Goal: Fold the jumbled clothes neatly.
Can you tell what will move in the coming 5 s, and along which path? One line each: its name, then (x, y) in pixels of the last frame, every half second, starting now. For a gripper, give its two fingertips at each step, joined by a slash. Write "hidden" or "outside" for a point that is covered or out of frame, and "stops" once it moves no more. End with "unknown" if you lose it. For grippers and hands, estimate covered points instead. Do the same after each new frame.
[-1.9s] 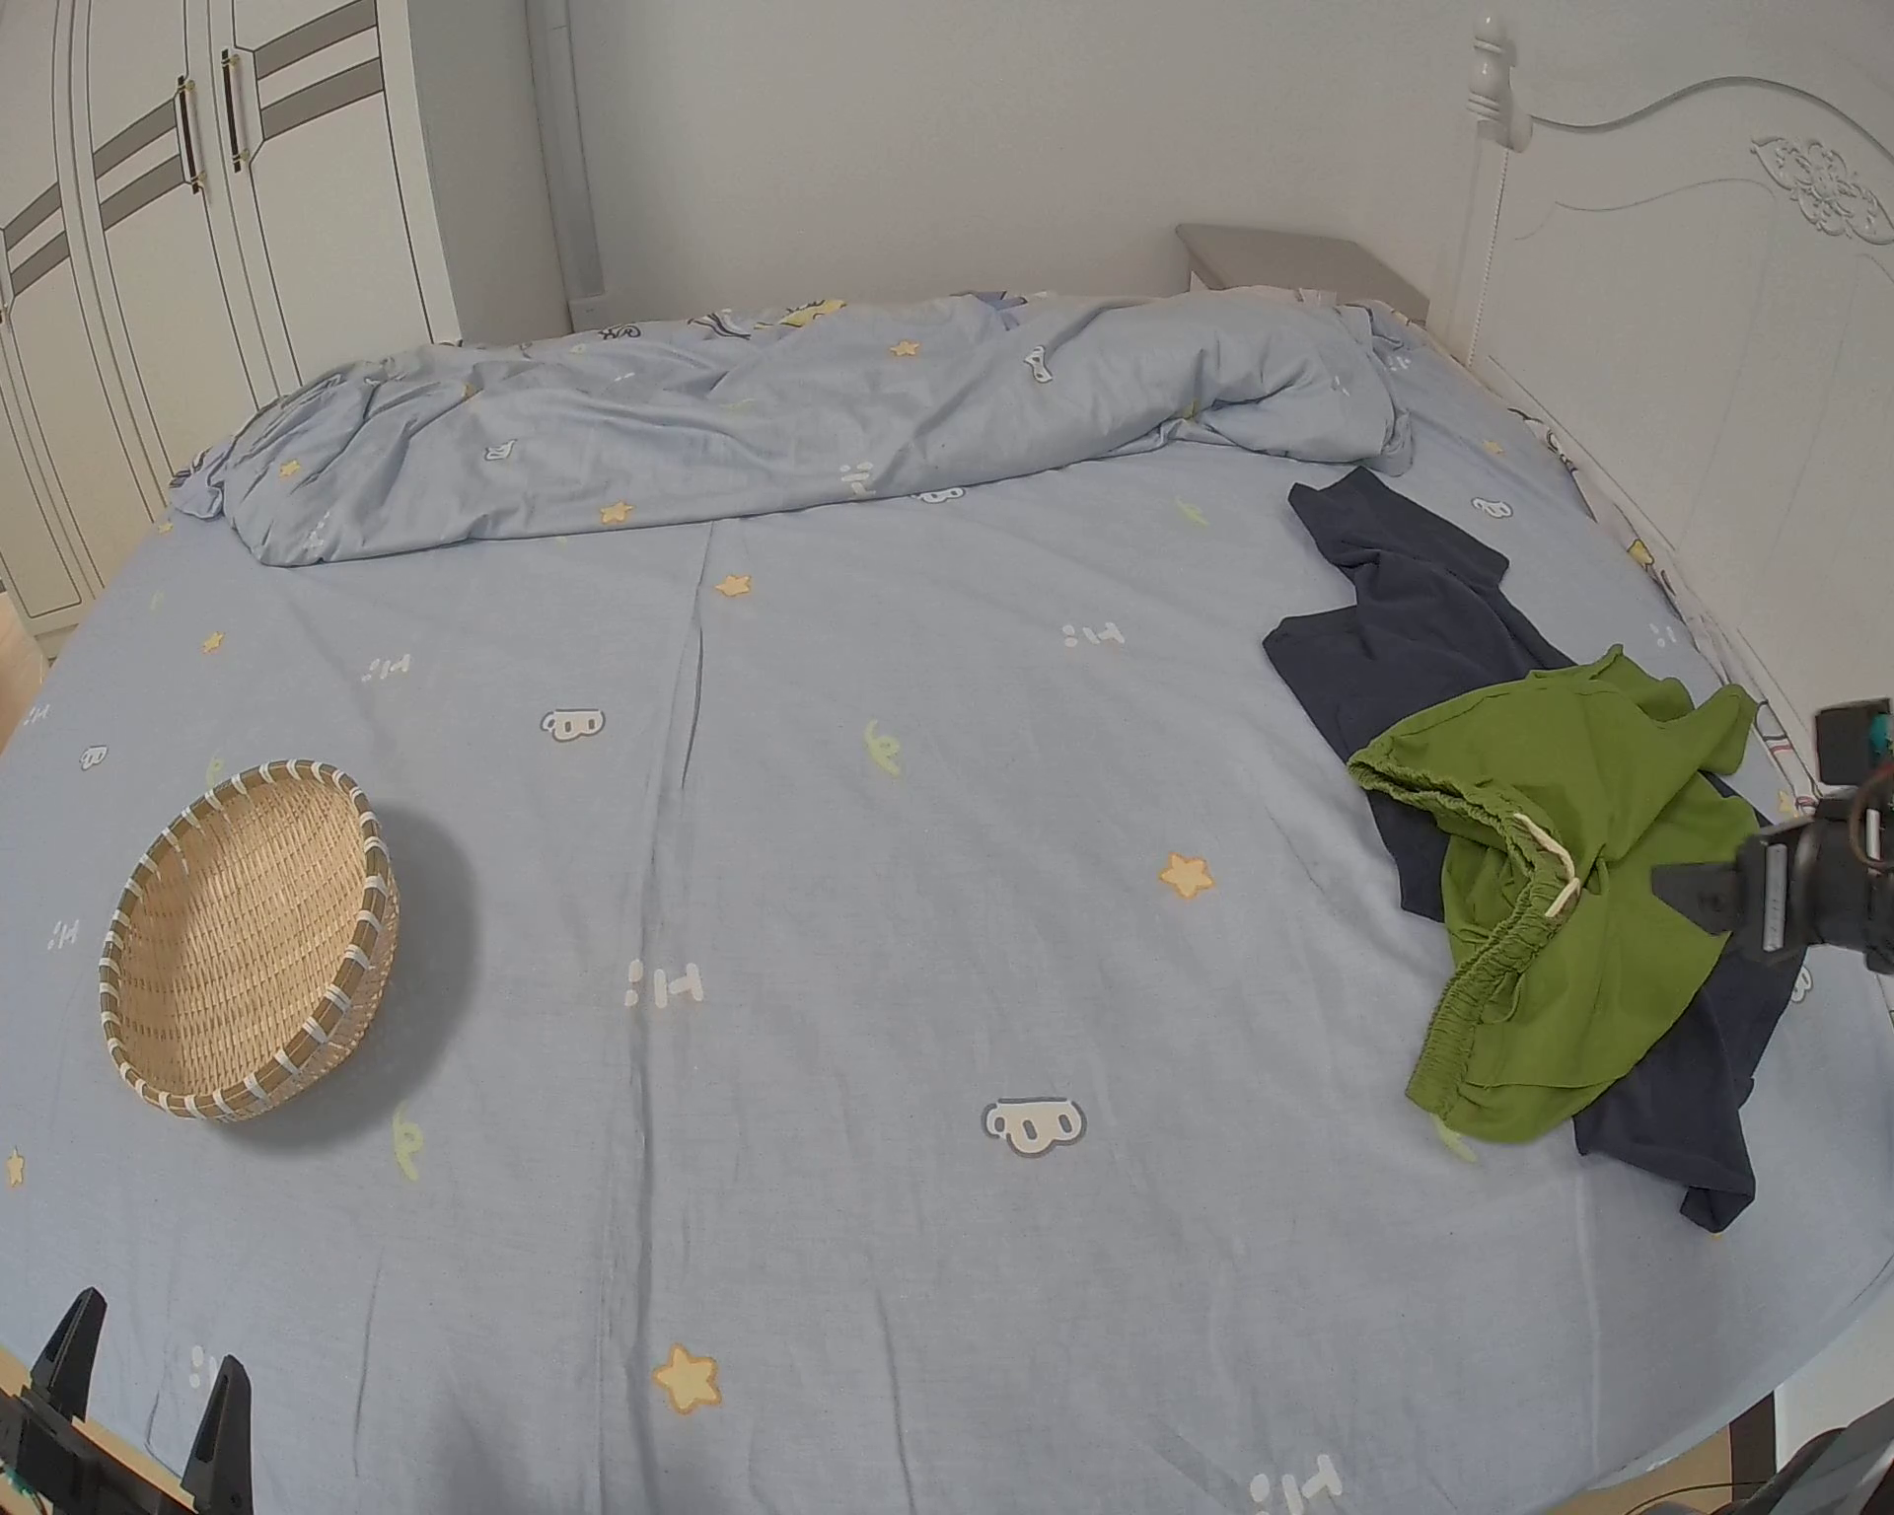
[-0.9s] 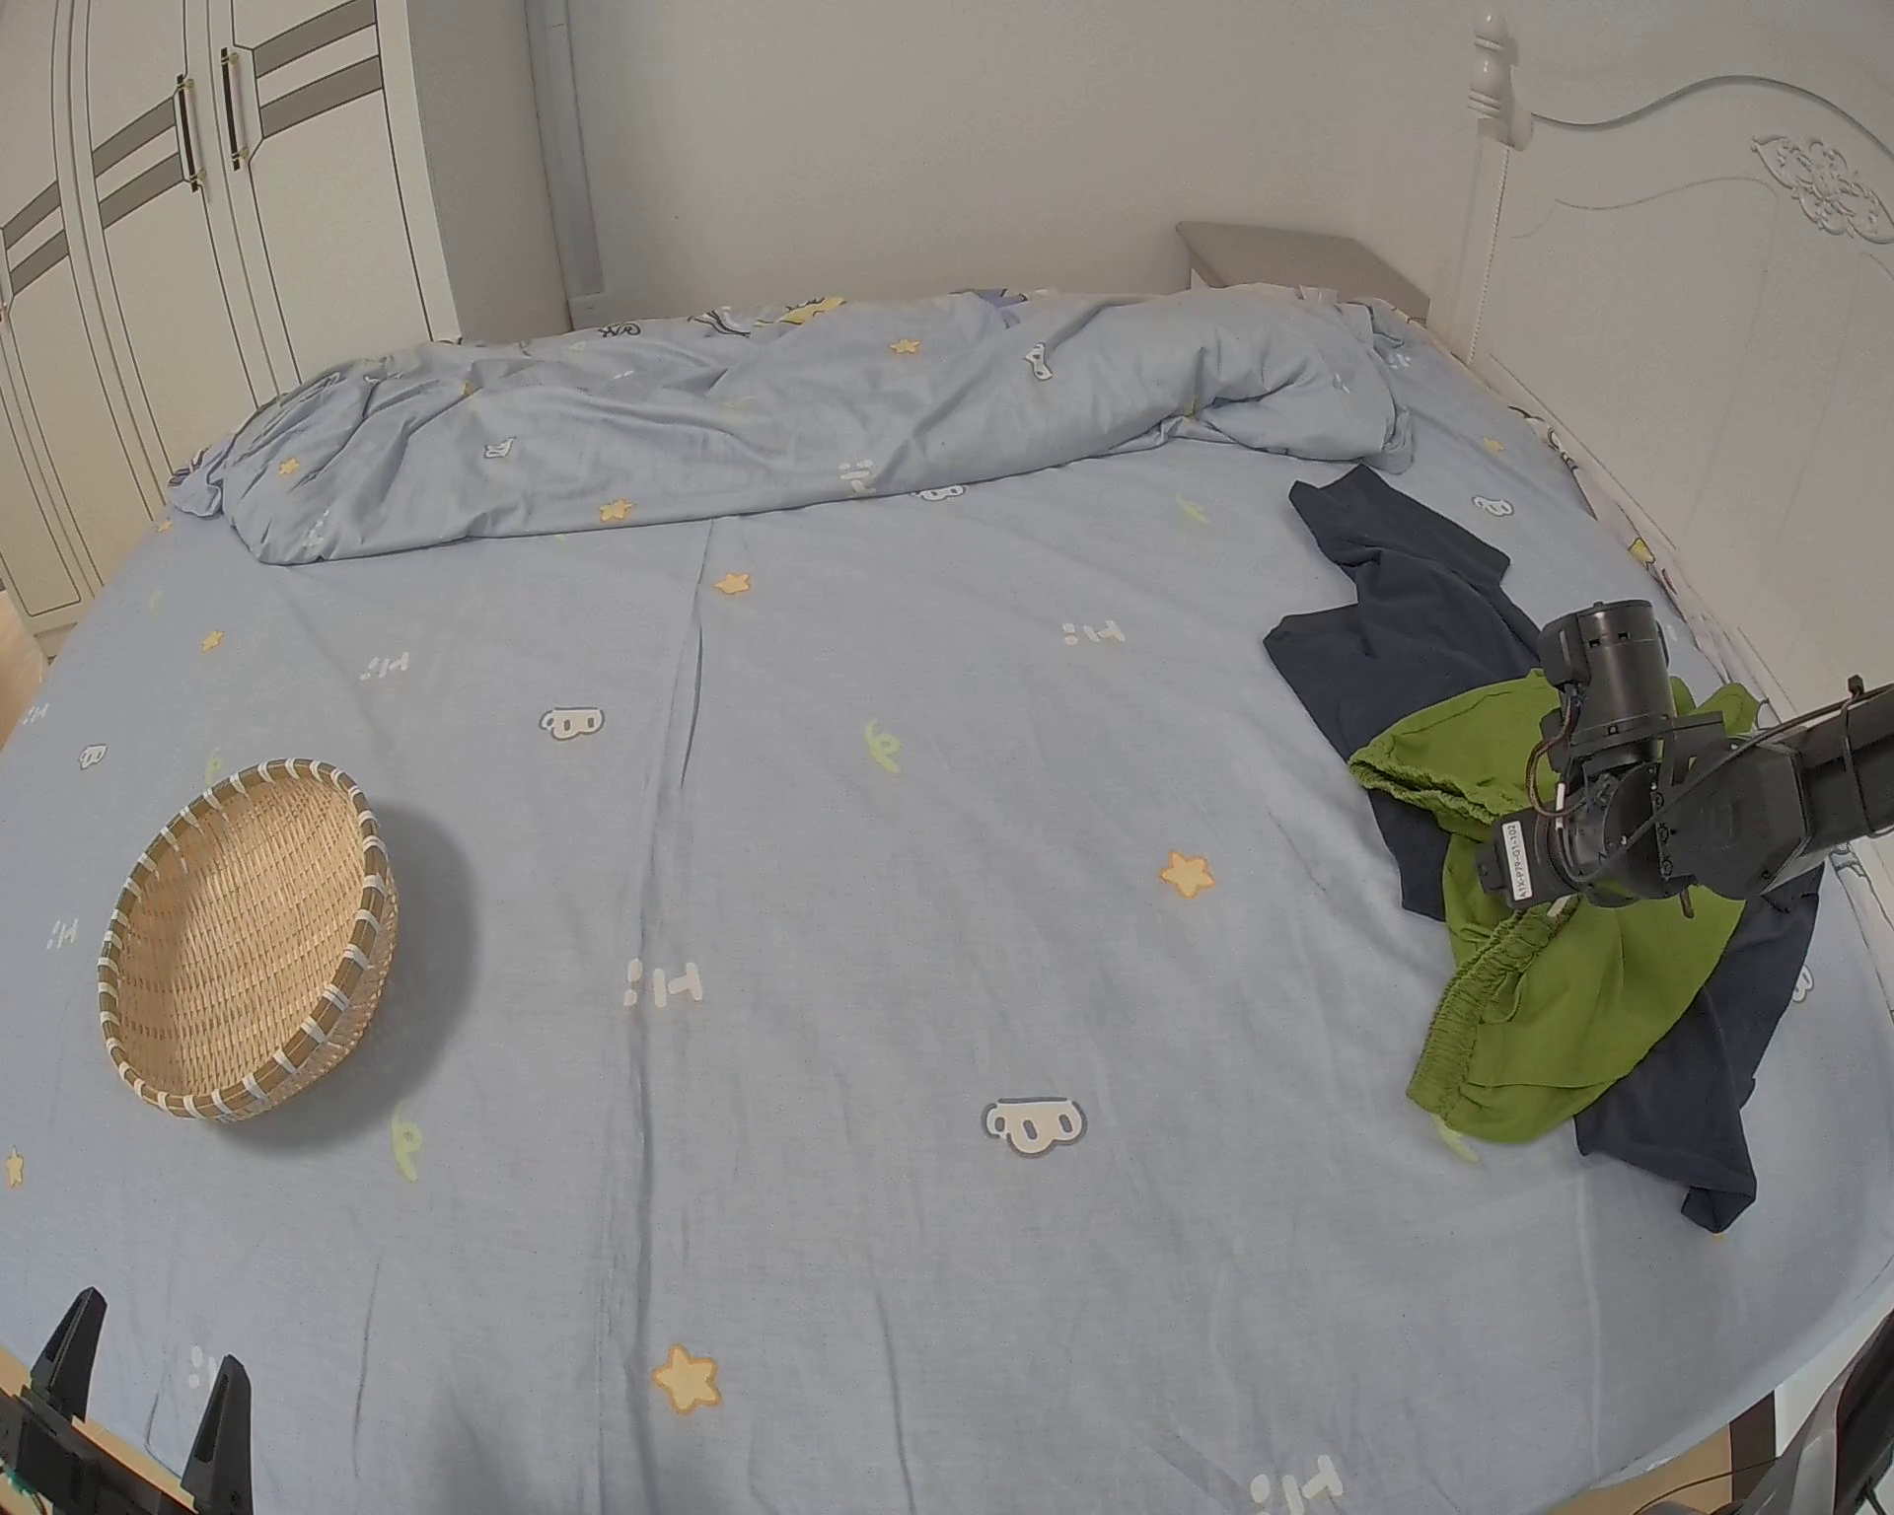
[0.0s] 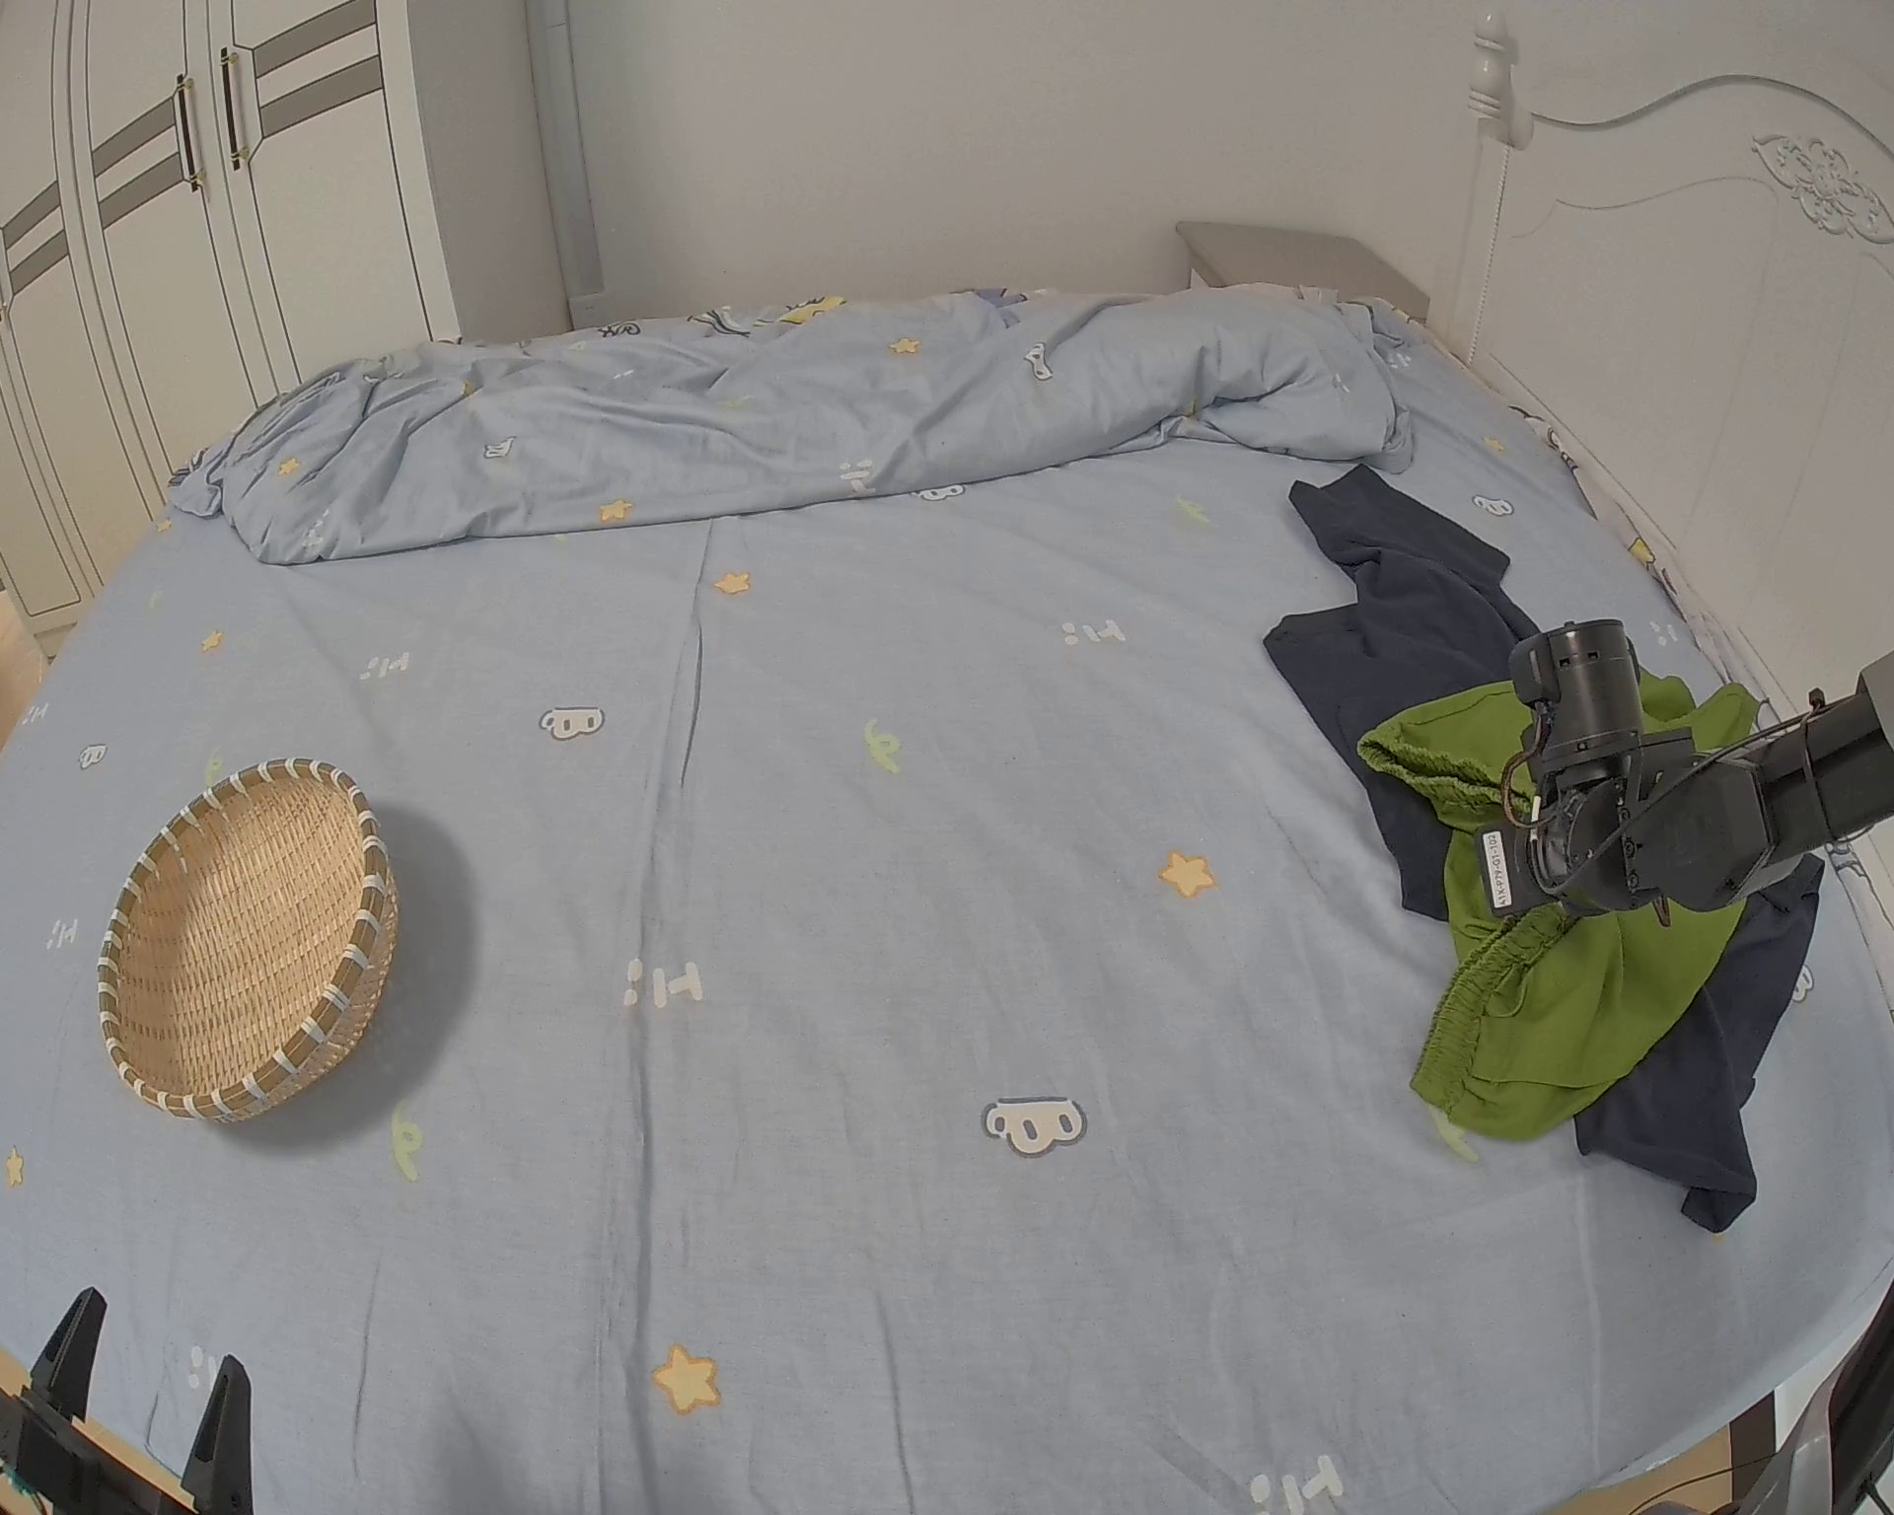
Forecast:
green drawstring shorts: (1568, 876) (1525, 865) (1349, 885) (1188, 913) (1119, 1001) (1101, 1025) (1090, 1030) stops
robot's left gripper: (101, 1288)/(238, 1358) (102, 1288)/(238, 1359) (102, 1288)/(238, 1358) (102, 1288)/(238, 1358) (101, 1288)/(238, 1358) (101, 1288)/(238, 1358) (102, 1288)/(239, 1360) (81, 1264)/(218, 1340) outside/(45, 1175) (376, 1110)/(461, 1131) (666, 1221)/(754, 1206)
robot's right gripper: (1534, 847)/(1549, 842) (1404, 737)/(1421, 732) (1129, 665)/(1152, 663) (931, 609)/(957, 612) (832, 740)/(936, 743) (814, 804)/(1015, 803) (1143, 847)/(1305, 872) (1294, 886)/(1425, 923) (1298, 899)/(1429, 935) (1305, 936)/(1436, 966) (1315, 972)/(1446, 997)

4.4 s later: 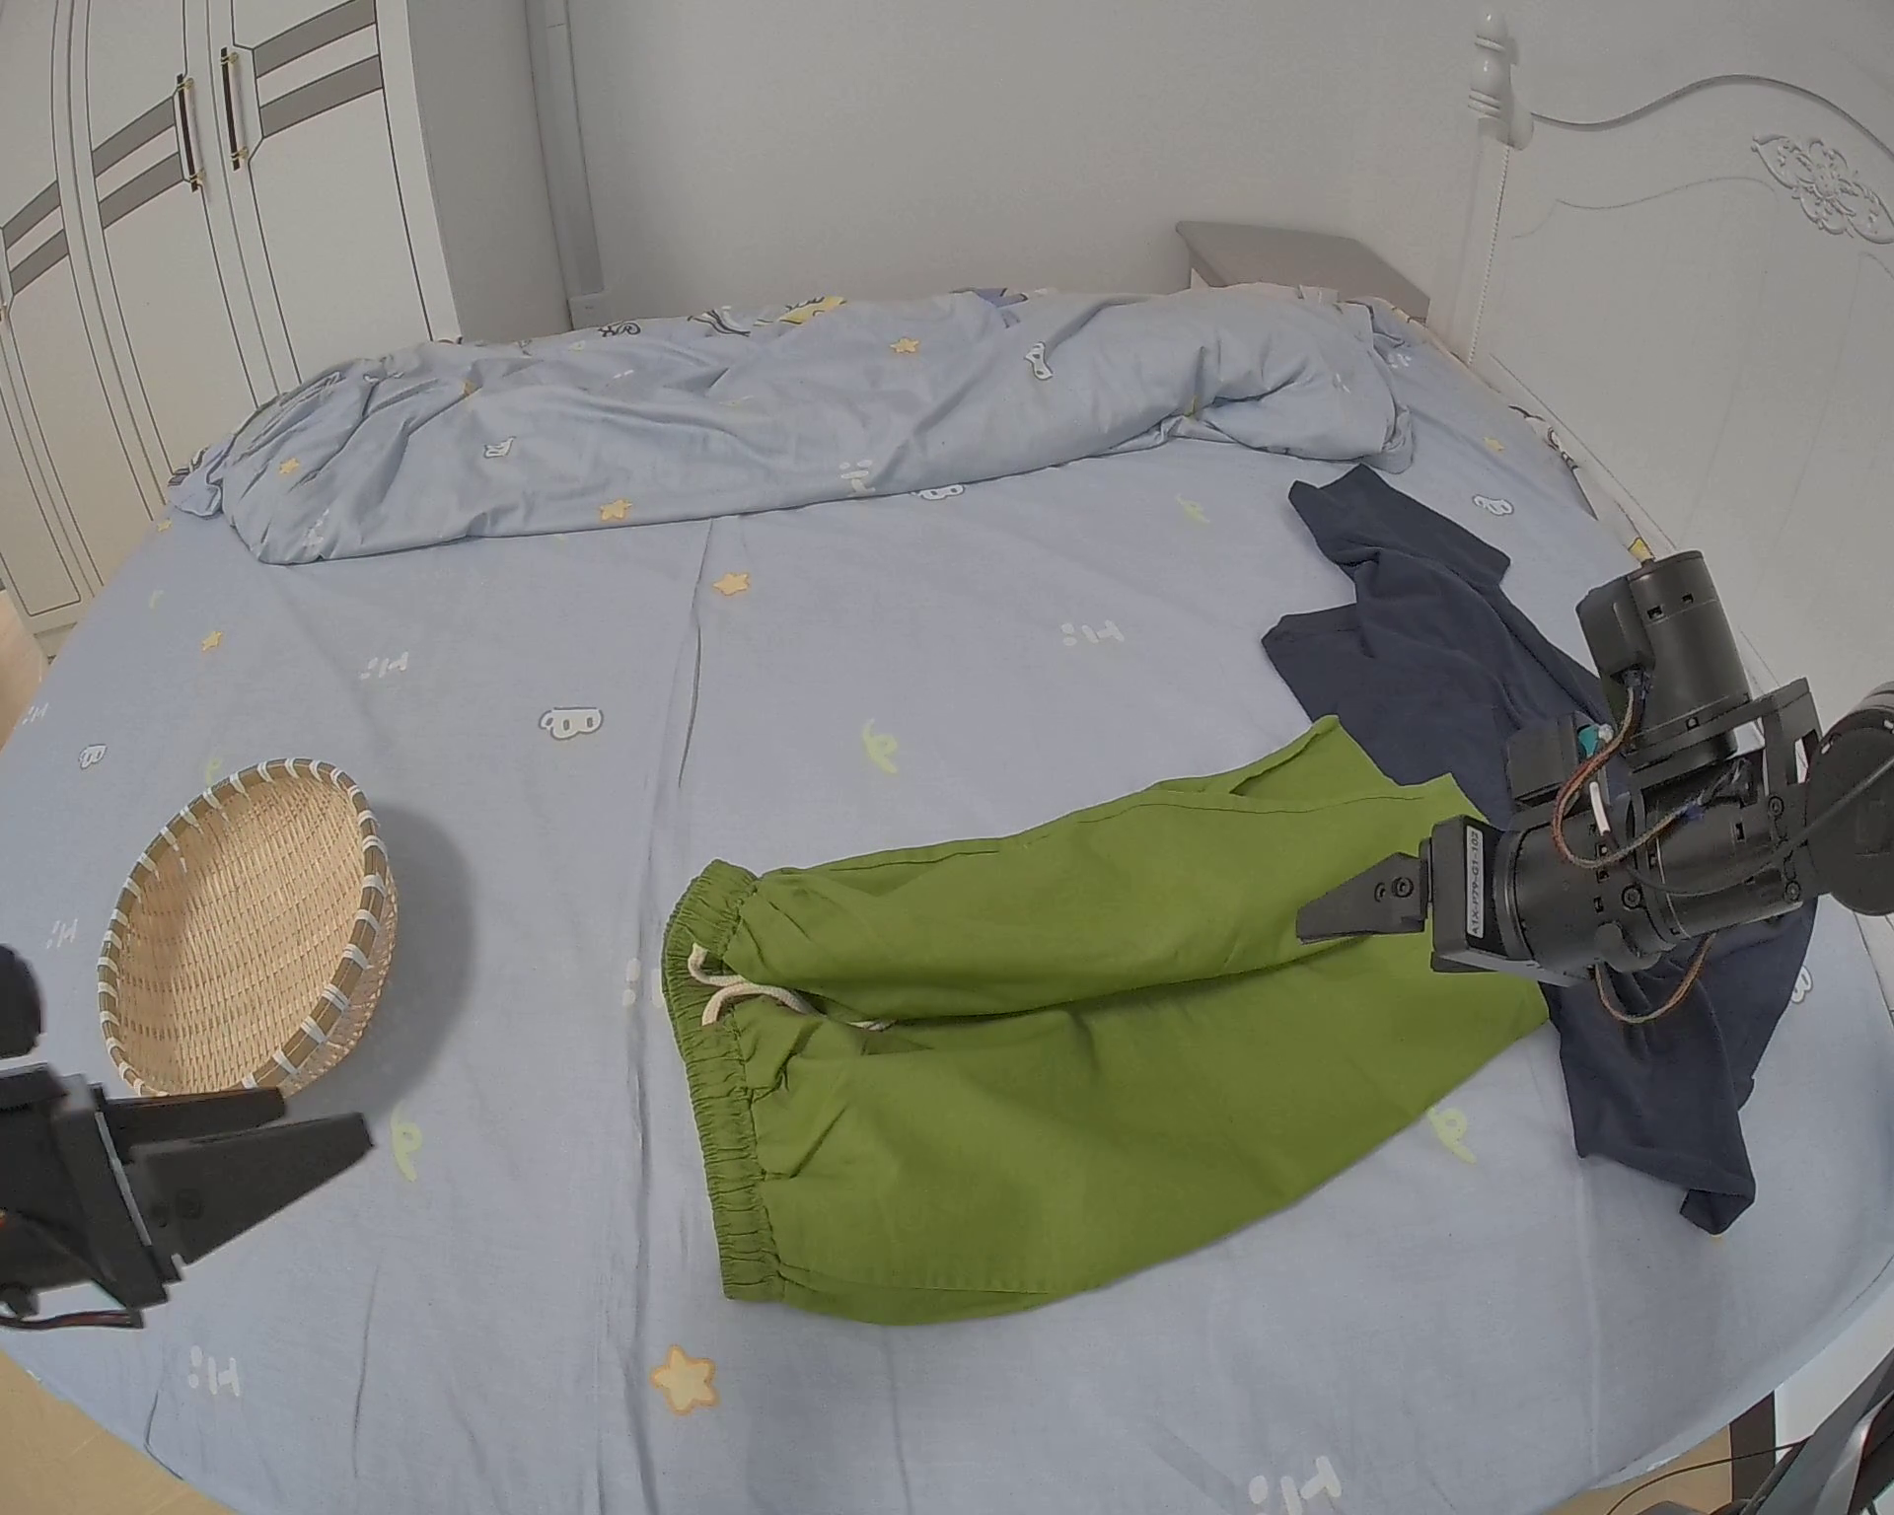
green drawstring shorts: (1086, 1033) (1086, 1033) (1086, 1033) (1086, 1033) (1086, 1033) (1079, 1033) (1056, 1038) (1029, 1045) (1018, 1047) stops
robot's left gripper: (275, 1087)/(353, 1127) (624, 1211)/(720, 1201) (691, 1289)/(771, 1260) (726, 1266)/(806, 1237) (757, 1251)/(839, 1223) (758, 1256)/(766, 1253) (627, 1244)/(633, 1240) (591, 1247)/(597, 1243) (590, 1252)/(596, 1248) (583, 1241)/(589, 1237) (577, 1234)/(583, 1231)
robot's right gripper: (1303, 927)/(1434, 959) (1314, 965)/(1444, 991) (1318, 986)/(1448, 1009) (1318, 987)/(1448, 1011) (1304, 989)/(1433, 1012) (1304, 994)/(1433, 1015) (1360, 977)/(1469, 1022) (1438, 1067)/(1523, 1115) (1455, 1096)/(1508, 1138) (1431, 1066)/(1472, 1110) (1425, 1059)/(1451, 1111)

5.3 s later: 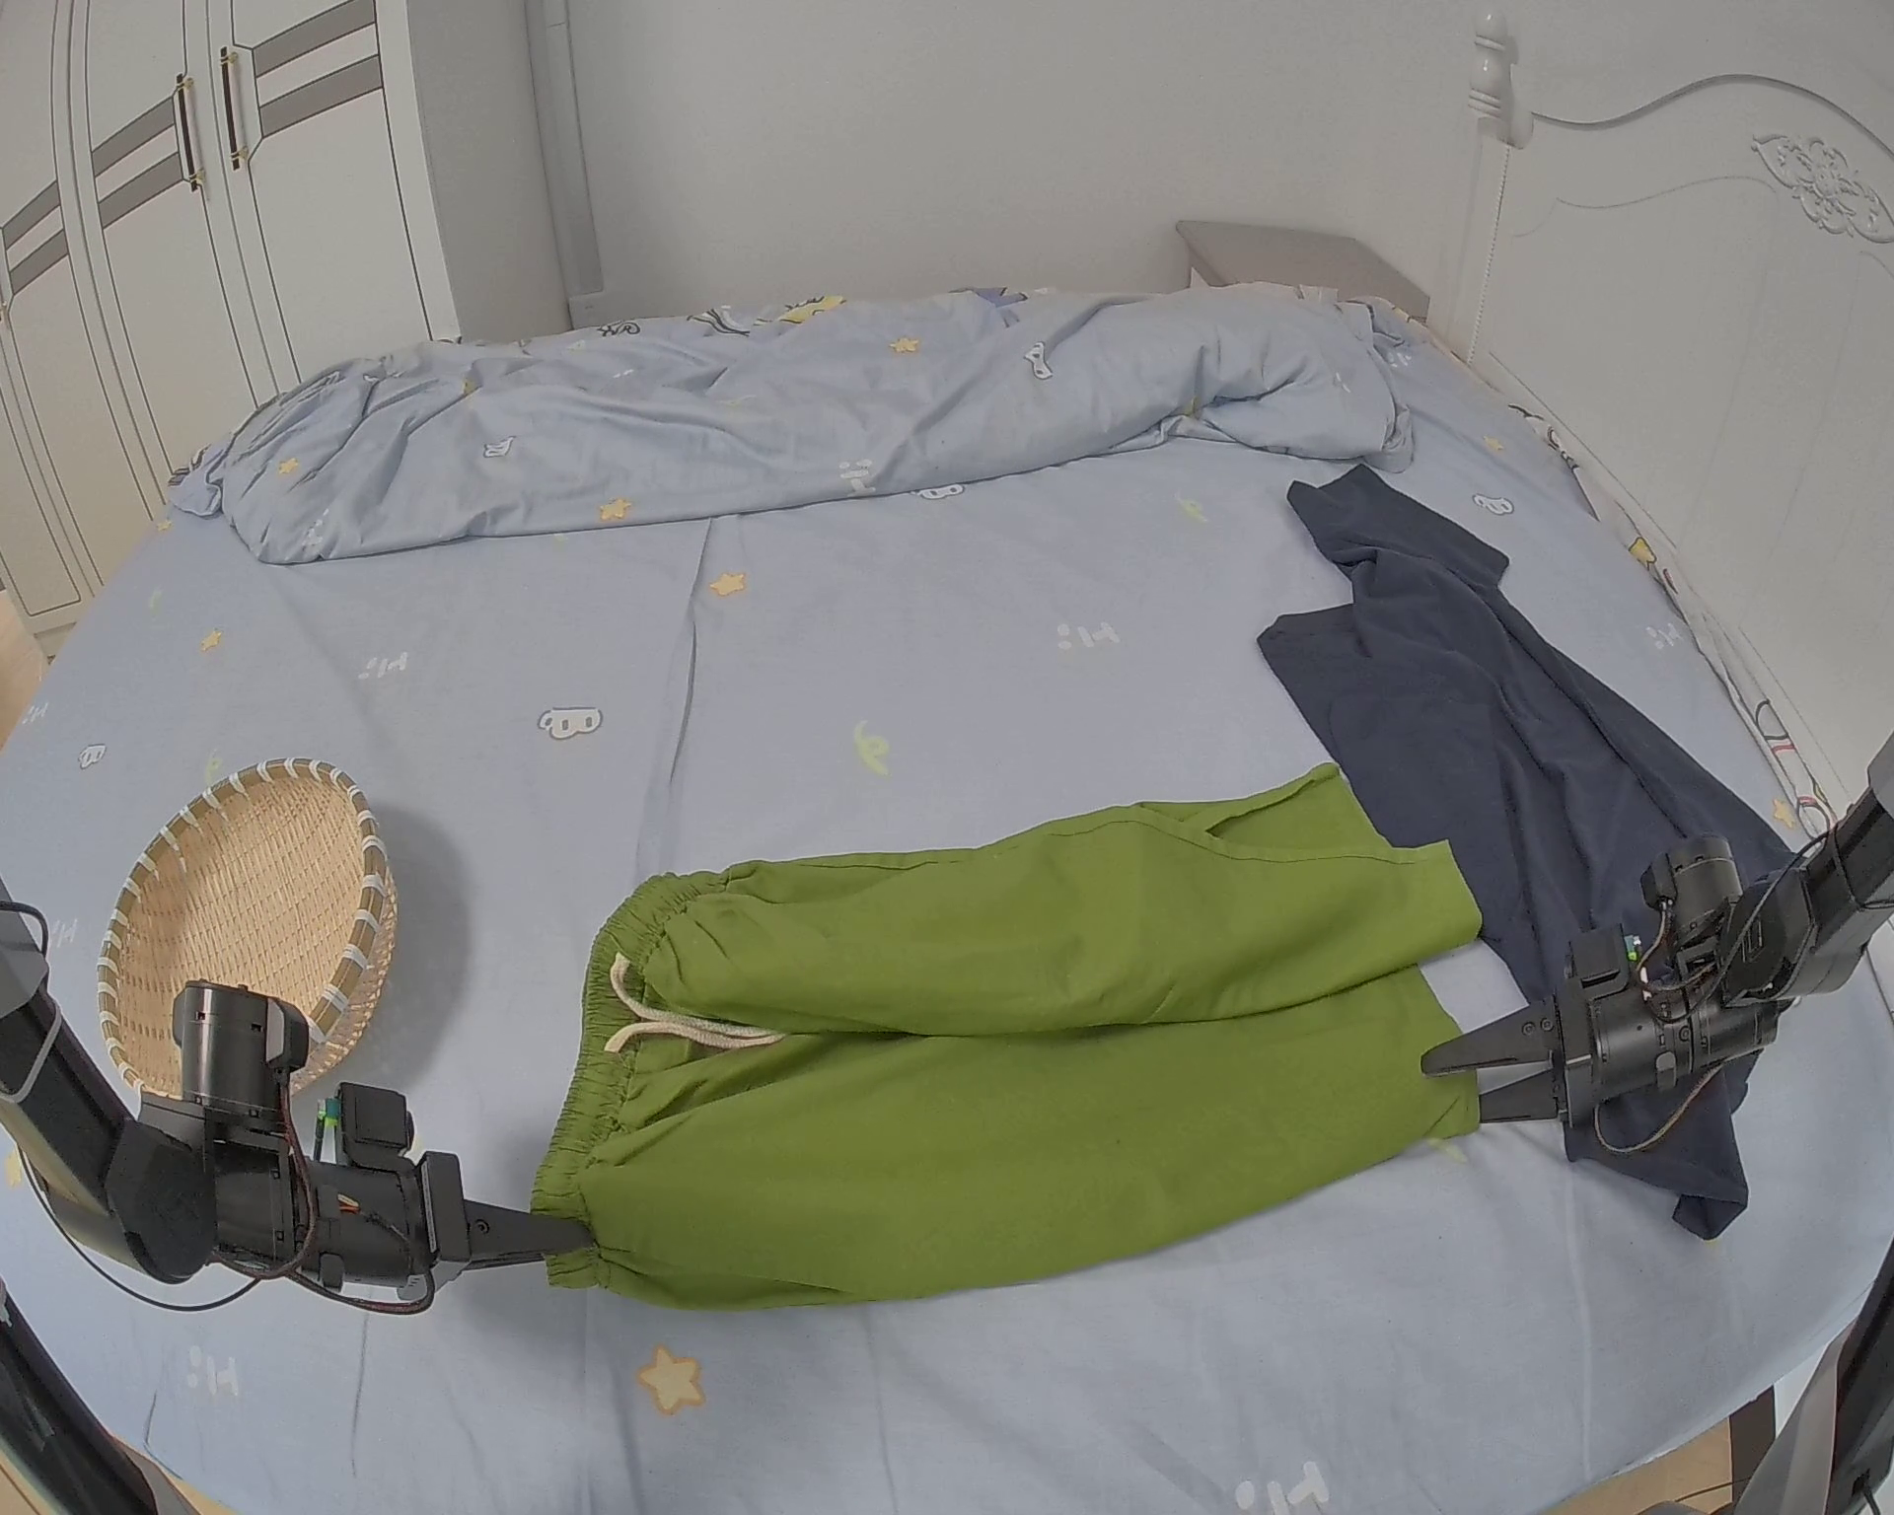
green drawstring shorts: (1012, 1045) (1006, 1045) (988, 1068) (966, 1129) (944, 1190) (940, 1206) stops
robot's left gripper: (577, 1235)/(583, 1231) (570, 1230)/(576, 1227) (533, 1239)/(539, 1234) (442, 1288)/(447, 1283) (435, 1360)/(441, 1356) (441, 1408)/(449, 1405) (409, 1418)/(489, 1396) (338, 1284)/(414, 1267) (324, 945)/(406, 865) (552, 885)/(652, 811) (600, 952)/(700, 886)
robot's right gripper: (1425, 1066)/(1448, 1114) (1439, 1103)/(1442, 1107) (1444, 1141)/(1448, 1143) (1434, 1272)/(1441, 1270) (1418, 1335)/(1425, 1333) (1416, 1352)/(1422, 1350) (1371, 1376)/(1453, 1346) (1393, 1287)/(1474, 1259) (1429, 1054)/(1510, 1043) (1424, 986)/(1510, 982) (1408, 1004)/(1496, 997)

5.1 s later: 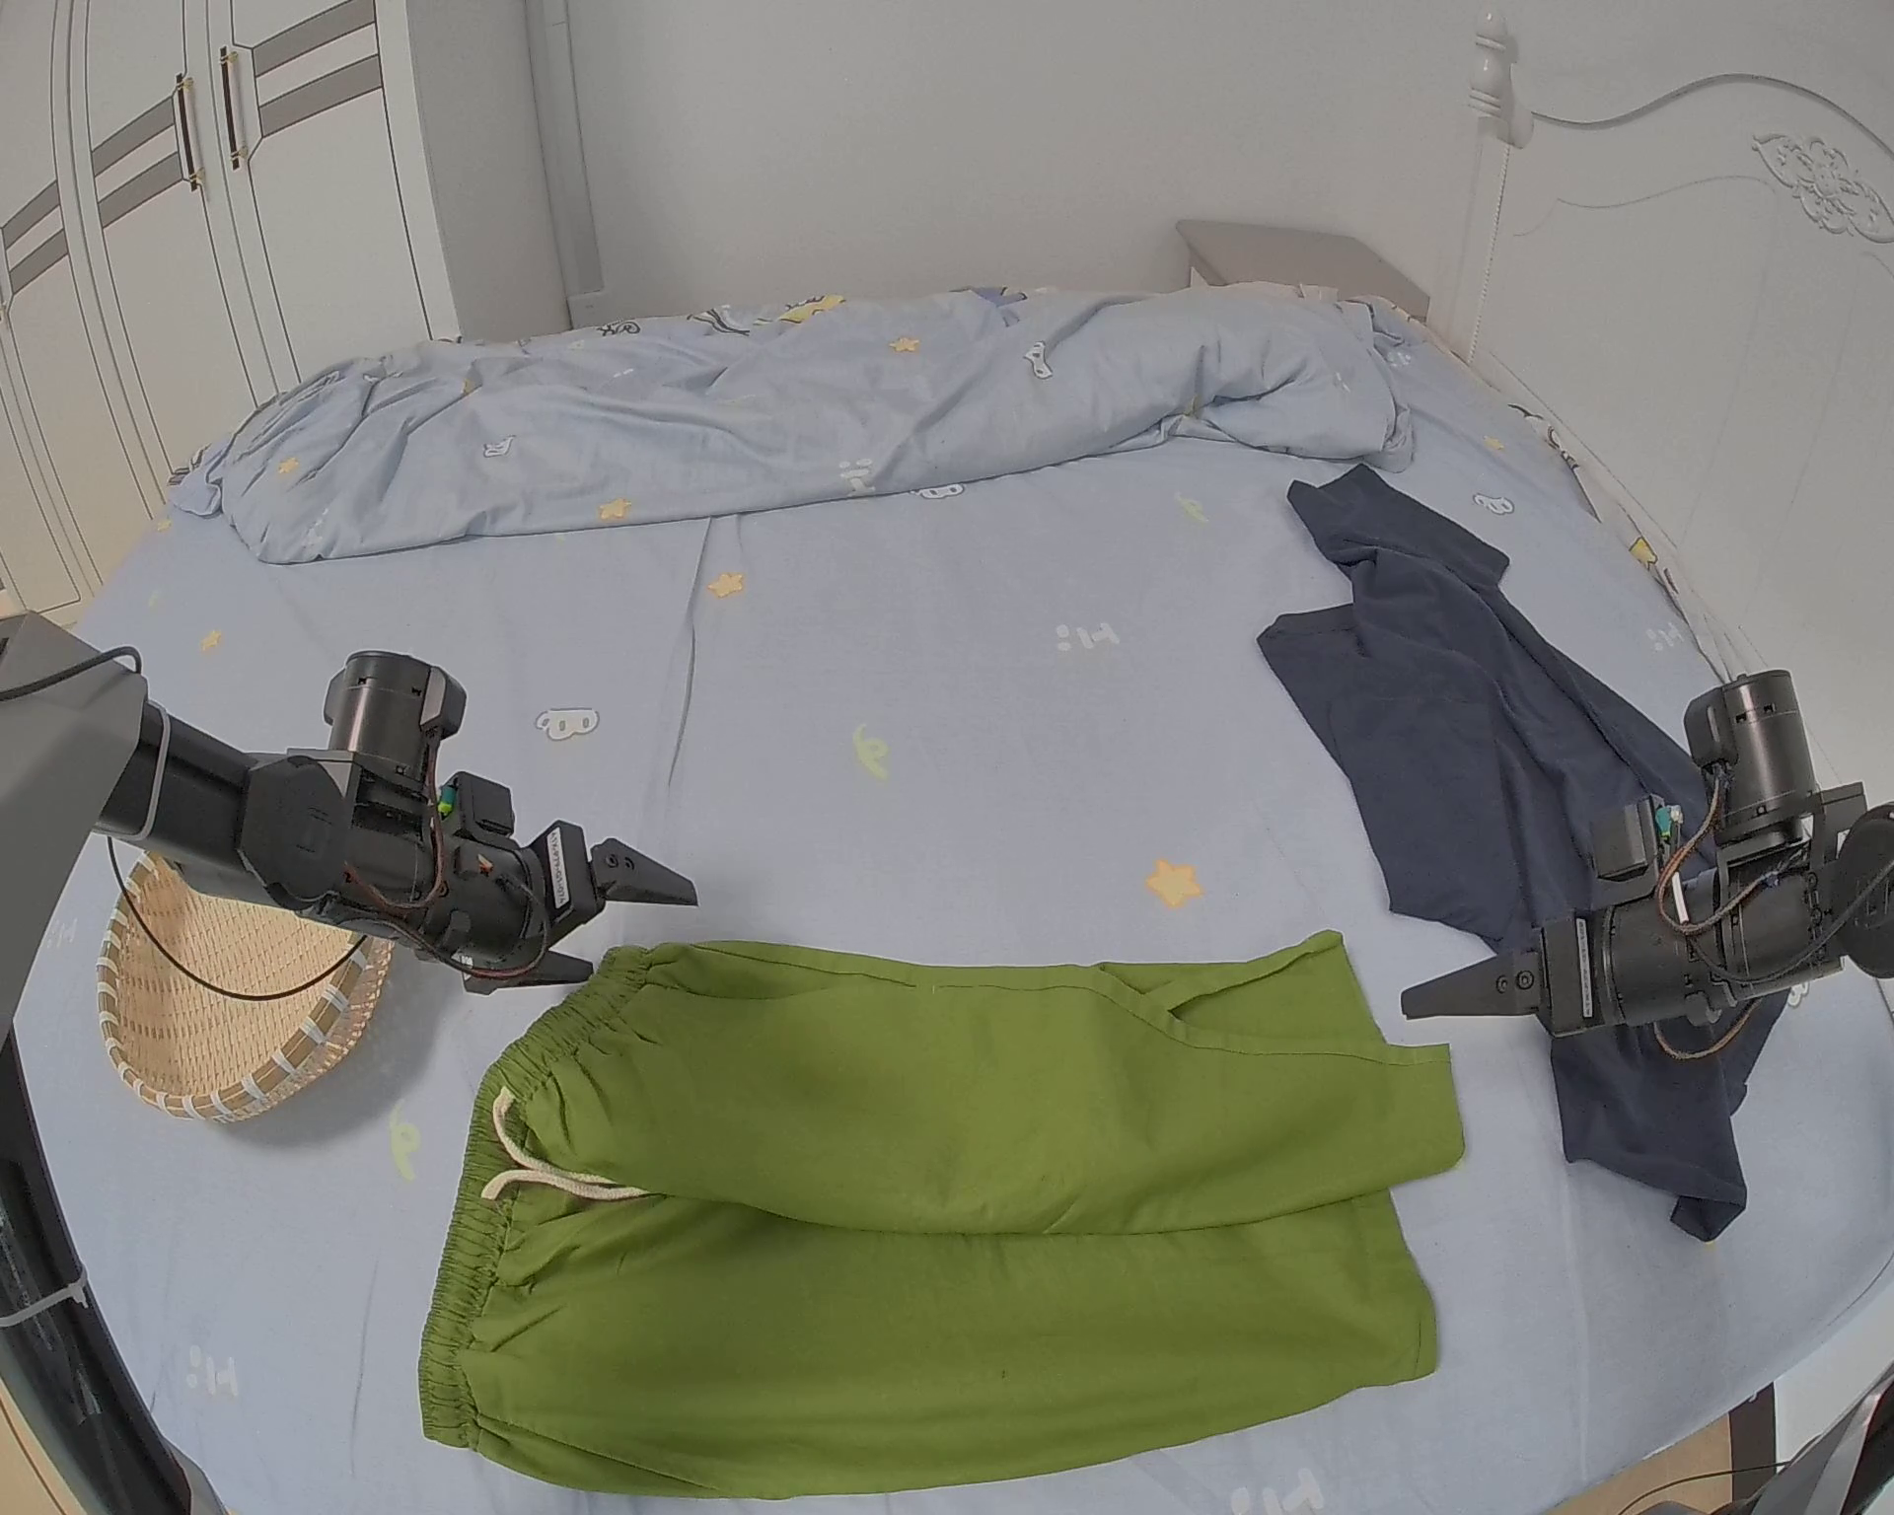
green drawstring shorts: (938, 1216) (938, 1216) (938, 1215) (938, 1213) (917, 1194) (912, 1190) (912, 1190) (912, 1188) (909, 1181) (911, 1147) (924, 1087)
robot's left gripper: (591, 961)/(690, 895) (574, 978)/(674, 912) (589, 1006)/(680, 950) (633, 989)/(643, 983) (574, 919)/(585, 913) (573, 914)/(584, 908) (570, 911)/(581, 904) (571, 910)/(582, 903) (567, 908)/(578, 901) (530, 866)/(541, 859) (492, 838)/(503, 832)
robot's right gripper: (1408, 1004)/(1496, 997) (1404, 1009)/(1492, 1000) (1402, 1012)/(1491, 1004) (1402, 1012)/(1491, 1004) (1416, 1003)/(1503, 1006) (1407, 1075)/(1486, 1088) (1345, 1072)/(1426, 1083) (1362, 1057)/(1411, 1067) (1407, 1046)/(1413, 1048) (1365, 928)/(1372, 928) (1331, 680)/(1340, 680)

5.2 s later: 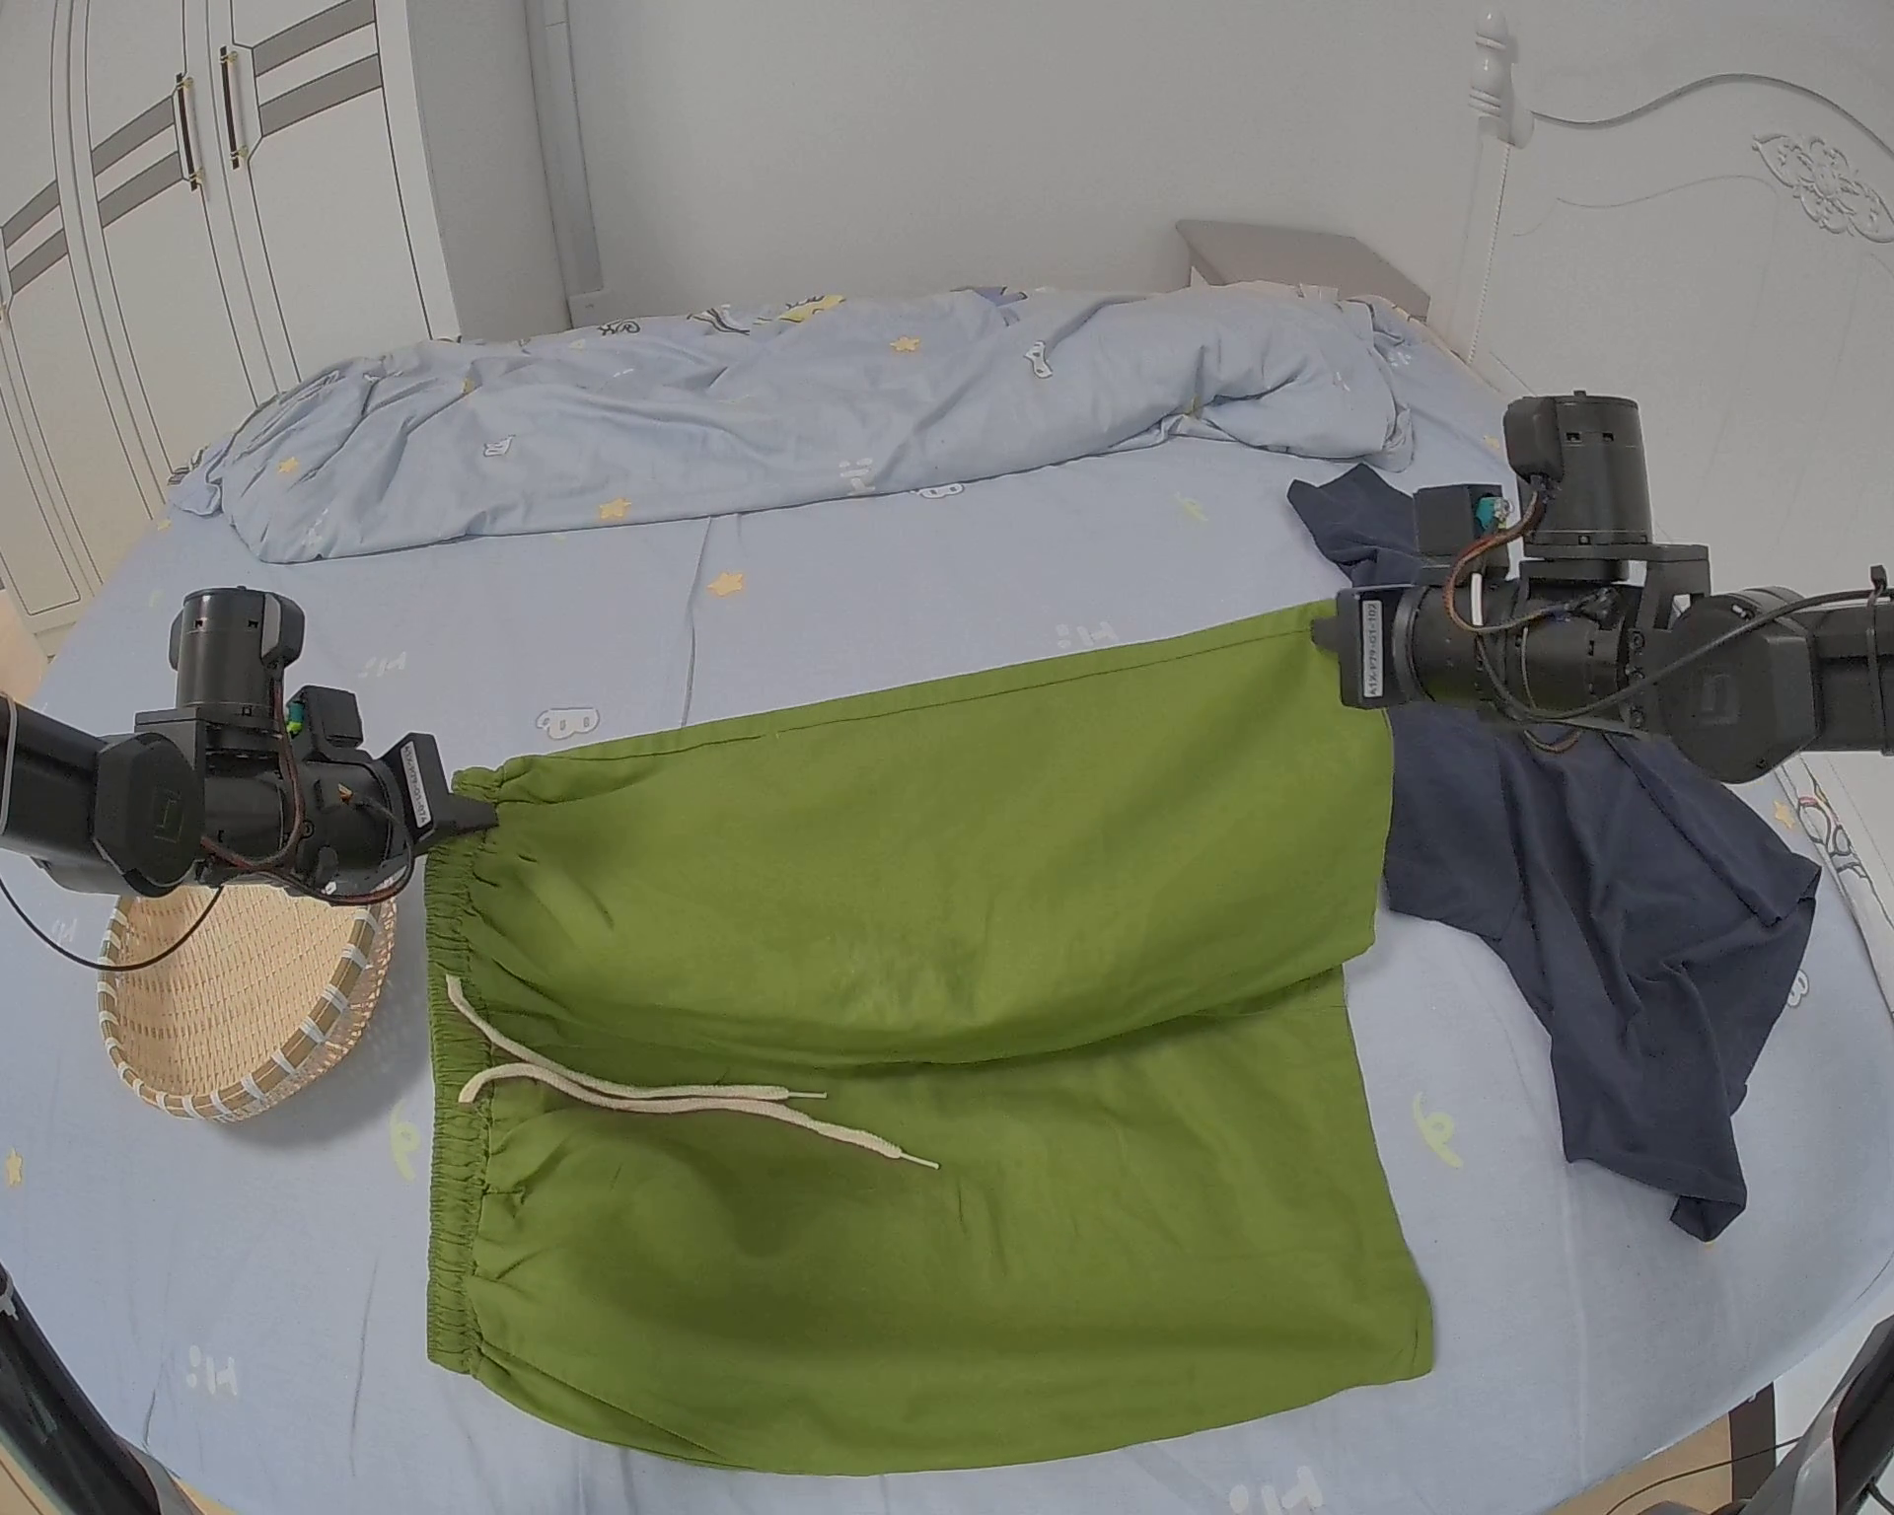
robot's left gripper: (480, 822)/(490, 815) (458, 806)/(469, 800) (470, 795)/(480, 789) (469, 779)/(479, 773) (470, 792)/(480, 788) (435, 798)/(530, 753) (431, 808)/(531, 760) (415, 940)/(500, 874) (436, 1195)/(483, 1135) (458, 1294)/(508, 1249) (456, 1340)/(514, 1311)
robot's right gripper: (1316, 629)/(1326, 628) (1244, 587)/(1253, 586) (1251, 612)/(1260, 611) (1232, 588)/(1240, 587) (1214, 662)/(1222, 661) (1156, 687)/(1270, 670) (1183, 646)/(1299, 642) (1246, 776)/(1358, 799) (1326, 1036)/(1428, 1059) (1324, 1087)/(1425, 1102) (1321, 1090)/(1421, 1104)

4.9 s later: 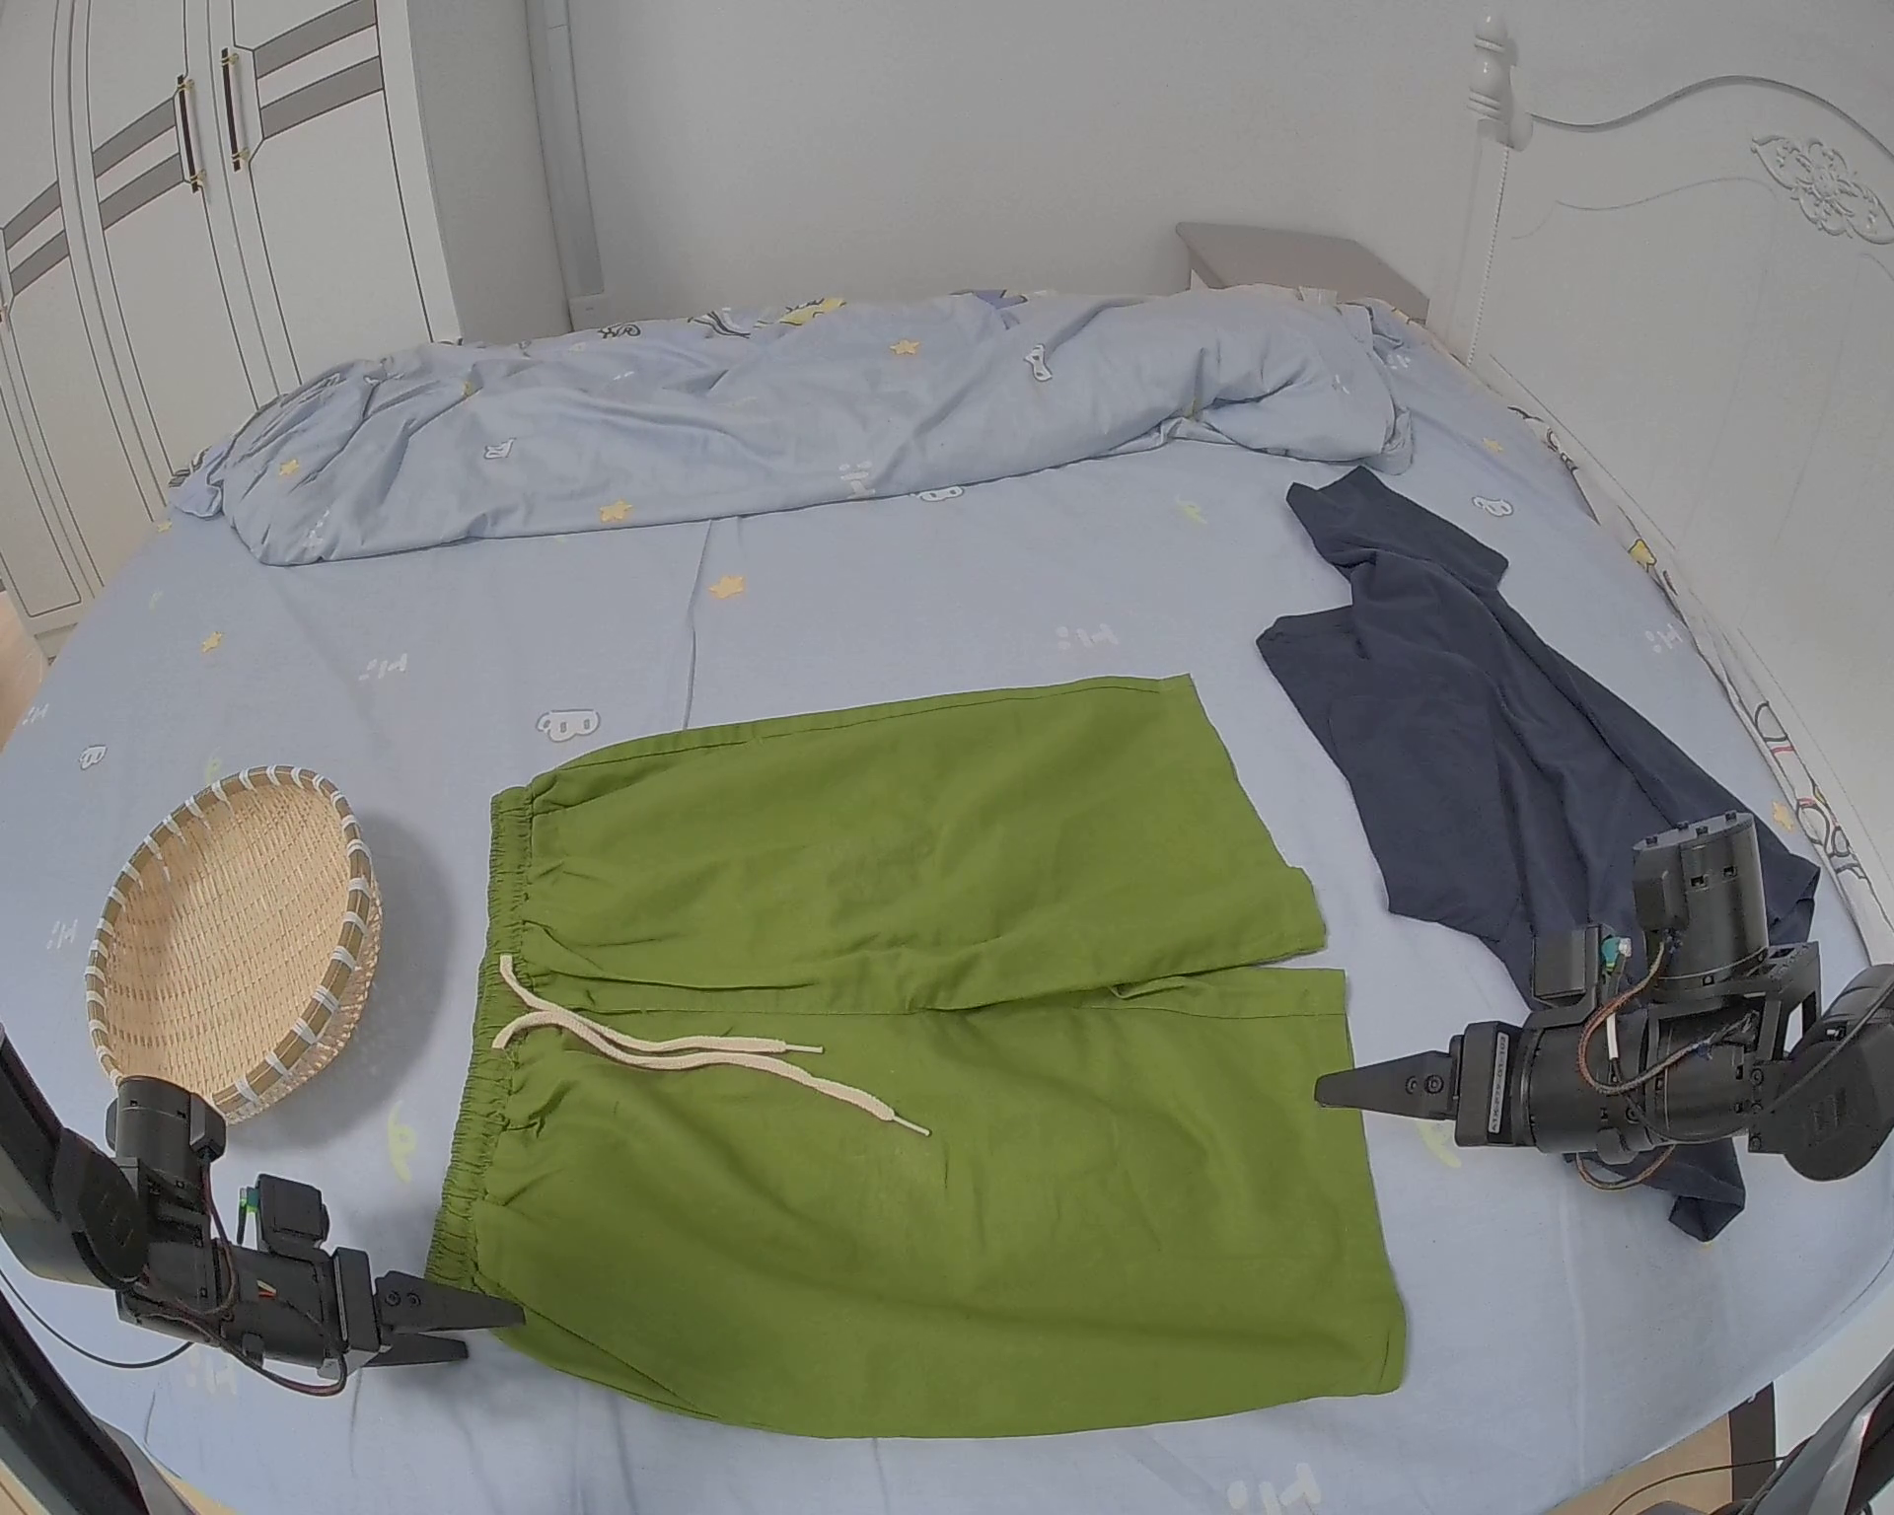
green drawstring shorts: (917, 1065) (917, 1065) (917, 1065) (910, 1075) (909, 1077) (909, 1077) (909, 1077) (909, 1077) (909, 1086) (906, 1142) (894, 1083)
robot's left gripper: (461, 1343)/(518, 1315) (456, 1278)/(512, 1247) (477, 1260)/(502, 1248) (450, 1284)/(455, 1280) (439, 1299)/(445, 1295) (439, 1293)/(445, 1289) (440, 1293)/(446, 1289) (439, 1293)/(445, 1289) (426, 1304)/(432, 1300) (409, 1372)/(413, 1367) (378, 1302)/(383, 1297)
robot's right gripper: (1322, 1090)/(1422, 1104) (1318, 1090)/(1419, 1104) (1315, 1096)/(1416, 1109) (1322, 1132)/(1423, 1143) (1306, 1306)/(1390, 1311) (1307, 1351)/(1393, 1351) (1275, 1377)/(1354, 1374) (1313, 1376)/(1335, 1376) (1360, 1396)/(1366, 1396) (1388, 1507)/(1393, 1504) (1388, 1278)/(1394, 1277)

